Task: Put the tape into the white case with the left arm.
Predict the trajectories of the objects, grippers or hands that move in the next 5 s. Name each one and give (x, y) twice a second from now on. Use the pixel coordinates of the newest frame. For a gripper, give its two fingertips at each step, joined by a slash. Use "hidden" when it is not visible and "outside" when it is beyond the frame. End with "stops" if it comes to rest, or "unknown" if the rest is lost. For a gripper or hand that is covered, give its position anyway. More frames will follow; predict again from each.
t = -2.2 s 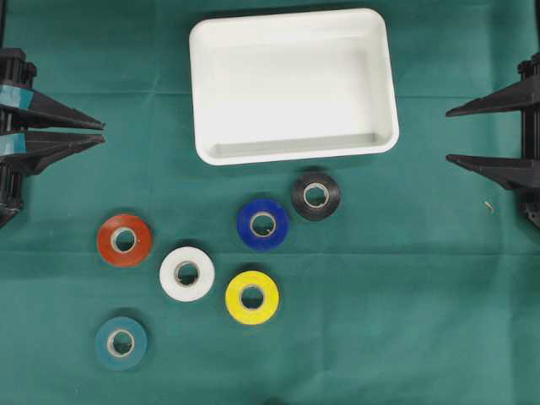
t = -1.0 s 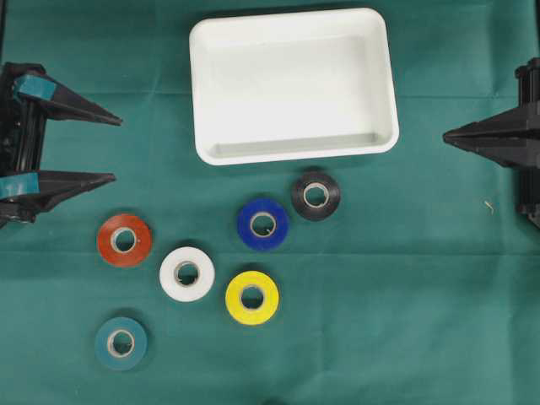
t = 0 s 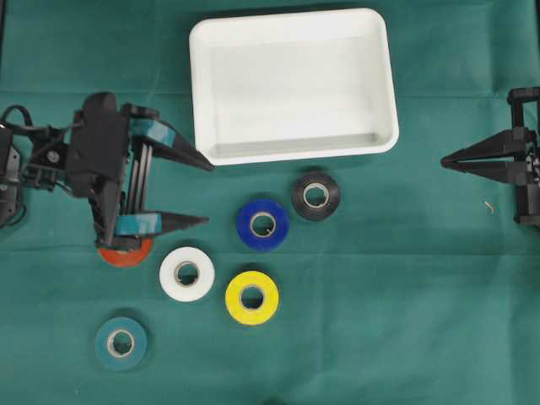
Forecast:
robot's left gripper: (212, 163)/(204, 228) (213, 177)/(203, 241) (189, 179)/(179, 239) (178, 176)/(170, 235) (183, 178)/(174, 236) (214, 184)/(206, 243) (259, 192)/(252, 250) (302, 188)/(298, 245) (322, 193)/(319, 246) (321, 196)/(318, 247) (320, 210)/(319, 223)

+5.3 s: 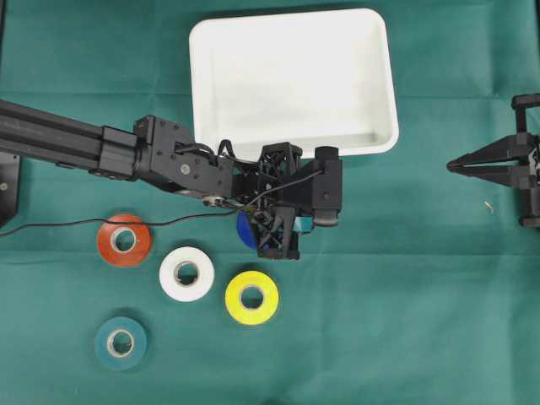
black tape roll: hidden (333, 177) hidden hidden hidden (349, 105) stops
robot's left gripper: (319, 210)/(319, 223) (332, 199)/(331, 214) (357, 140)/(356, 154) (363, 127)/(363, 141) (360, 107)/(361, 160) (342, 111)/(342, 167) (293, 118)/(290, 178) (241, 121)/(238, 182) (194, 120)/(191, 181) (182, 125)/(178, 187) (181, 134)/(174, 196)

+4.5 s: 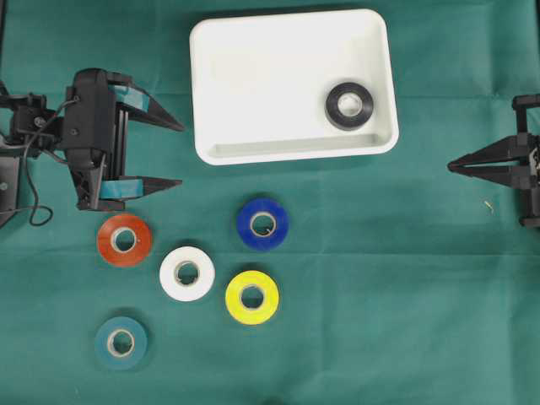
white tape roll: (186, 273) (186, 273) (186, 273) (186, 273) (186, 273) (186, 273) (190, 269) (197, 263) (205, 257) (239, 188) (273, 119)
robot's left gripper: (183, 125)/(179, 187) (180, 133)/(174, 196) (181, 186)/(165, 247) (198, 214)/(180, 269) (208, 230)/(188, 282) (207, 225)/(190, 275) (204, 244)/(200, 258) (207, 249)/(202, 263) (214, 240)/(210, 255) (249, 161)/(247, 176) (283, 88)/(282, 103)

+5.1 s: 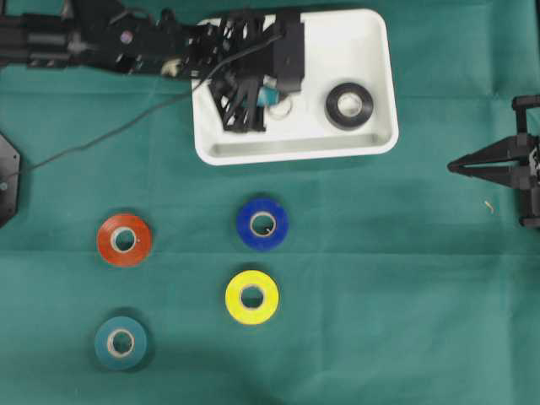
white tape roll: (279, 105) (289, 73) (294, 72) stops
robot's left gripper: (288, 77)/(288, 92) (295, 48)/(296, 62) (289, 31)/(293, 85) (266, 33)/(272, 88) (241, 78)/(244, 136) (214, 124)/(214, 183) (182, 147)/(179, 207) (171, 160)/(162, 221) (170, 160)/(162, 221) (188, 181)/(176, 240) (227, 216)/(211, 275)

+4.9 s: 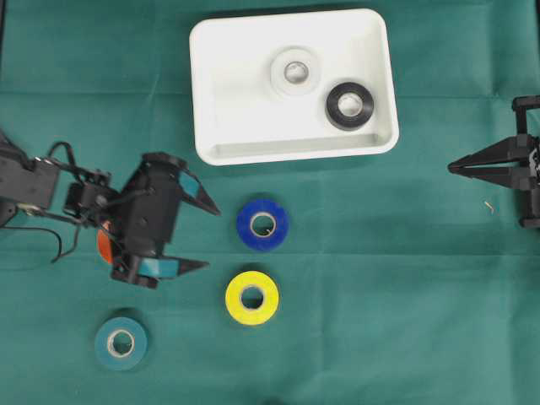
yellow tape roll: (251, 298) (251, 298) (251, 298) (251, 298) (251, 298) (253, 293) (254, 290) (253, 291) (251, 290) (260, 239) (284, 175)
robot's left gripper: (219, 210)/(204, 269) (248, 230)/(228, 286) (271, 253)/(243, 303) (288, 265)/(255, 311) (292, 264)/(259, 307) (281, 259)/(255, 292) (271, 272)/(263, 283) (274, 278)/(265, 289) (268, 276)/(258, 288) (279, 221)/(272, 234) (301, 154)/(294, 167)

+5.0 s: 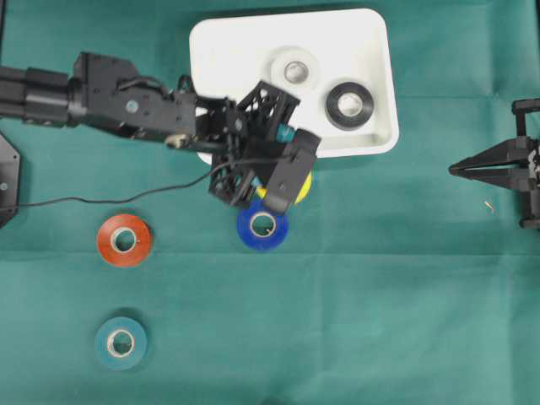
yellow tape roll: (283, 177) (298, 133) (300, 121) stops
robot's left gripper: (300, 157)/(293, 170) (316, 108)/(311, 122) (313, 94)/(309, 108) (318, 81)/(307, 117) (322, 77)/(305, 130) (289, 99)/(280, 157) (248, 124)/(242, 186) (197, 134)/(190, 195) (161, 138)/(152, 199) (151, 142)/(142, 203) (147, 161)/(134, 220)

